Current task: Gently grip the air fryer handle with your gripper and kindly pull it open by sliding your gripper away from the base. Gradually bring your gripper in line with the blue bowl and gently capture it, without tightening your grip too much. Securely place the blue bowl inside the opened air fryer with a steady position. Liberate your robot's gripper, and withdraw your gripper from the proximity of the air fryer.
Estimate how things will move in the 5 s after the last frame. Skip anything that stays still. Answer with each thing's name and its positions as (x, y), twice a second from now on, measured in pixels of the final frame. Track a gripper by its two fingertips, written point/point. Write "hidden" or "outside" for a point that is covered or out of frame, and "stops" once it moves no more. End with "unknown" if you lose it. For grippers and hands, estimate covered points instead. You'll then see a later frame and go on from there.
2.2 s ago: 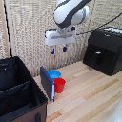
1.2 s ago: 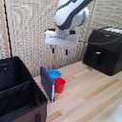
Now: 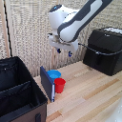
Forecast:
gripper: (70, 55)/(60, 53) (72, 56)/(64, 53) (79, 55)/(71, 52) (84, 55)/(77, 52) (90, 58)/(84, 54) (97, 61)/(91, 57) (98, 59)/(91, 55) (100, 59)/(93, 55) (101, 60)/(95, 58) (100, 60)/(97, 59) (100, 60)/(97, 59)

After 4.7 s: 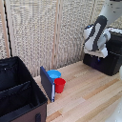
black air fryer drawer: (105, 58) (105, 58) (104, 59) (103, 59) (100, 60) (95, 62) (94, 64) (93, 65) stops
gripper: (100, 60)/(97, 59) (100, 60)/(96, 59) (100, 60)/(96, 60) (98, 61)/(94, 60) (95, 62)/(91, 61) (89, 62)/(85, 61) (85, 66)/(82, 65) (85, 67)/(81, 66) (86, 67)/(80, 65) (87, 59)/(78, 58) (82, 54)/(73, 53)

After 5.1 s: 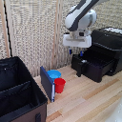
blue bowl: (54, 75) (54, 75) (54, 75) (54, 75) (54, 75) (53, 75) (52, 74) (51, 67) (53, 54) (61, 45) (70, 41)
gripper: (81, 55)/(72, 54) (75, 57)/(65, 56) (71, 63)/(61, 62) (67, 70)/(57, 69) (66, 76)/(57, 75) (64, 78)/(56, 77) (60, 77)/(59, 77) (58, 69)/(58, 69) (60, 55)/(60, 55) (67, 43)/(67, 43) (75, 38)/(75, 38)

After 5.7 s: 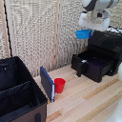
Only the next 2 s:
blue bowl: (83, 34) (87, 42) (90, 50) (90, 56) (88, 61)
gripper: (90, 37)/(89, 37) (95, 43)/(95, 43) (97, 52)/(97, 52) (97, 59)/(97, 59) (93, 65)/(93, 65)

